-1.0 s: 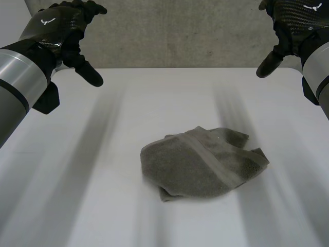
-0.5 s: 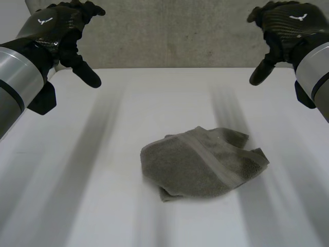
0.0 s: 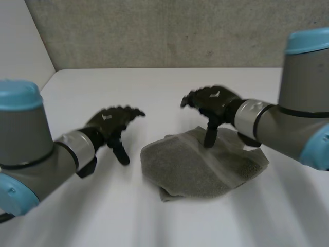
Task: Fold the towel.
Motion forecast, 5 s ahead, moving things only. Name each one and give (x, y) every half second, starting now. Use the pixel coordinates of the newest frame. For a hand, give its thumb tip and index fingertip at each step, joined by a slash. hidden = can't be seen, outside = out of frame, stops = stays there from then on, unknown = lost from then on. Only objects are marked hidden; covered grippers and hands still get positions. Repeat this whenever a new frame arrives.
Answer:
gray towel: (200, 162) (205, 144) (188, 137) (187, 138) (187, 138) (189, 132) (186, 144) (183, 157) (181, 162) stops
left robot hand: (126, 163)/(144, 115) (156, 126)/(164, 107) (143, 81)/(158, 49) (147, 144)/(159, 93) (150, 170)/(164, 123) (150, 131)/(157, 110) (139, 123)/(147, 89) (128, 114)/(138, 68) (124, 122)/(136, 74) (125, 141)/(138, 100) (128, 156)/(141, 120)
right robot hand: (208, 146)/(182, 106) (202, 91)/(190, 76) (227, 63)/(213, 40) (225, 158)/(203, 113) (212, 135)/(197, 110) (223, 95)/(208, 74) (225, 103)/(209, 75) (226, 111)/(209, 76) (229, 123)/(213, 89) (232, 136)/(219, 110) (244, 144)/(233, 123)

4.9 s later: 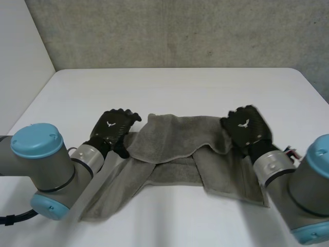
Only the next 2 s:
gray towel: (181, 161) (193, 161) (193, 161) (178, 66) (173, 85)
left robot hand: (126, 156)/(140, 120) (134, 158)/(146, 122) (132, 144)/(139, 131) (89, 48)/(95, 39) (89, 94)/(96, 85)
right robot hand: (235, 147)/(223, 127) (279, 132)/(271, 109) (278, 135)/(270, 112) (294, 46)/(286, 33) (271, 92)/(261, 78)

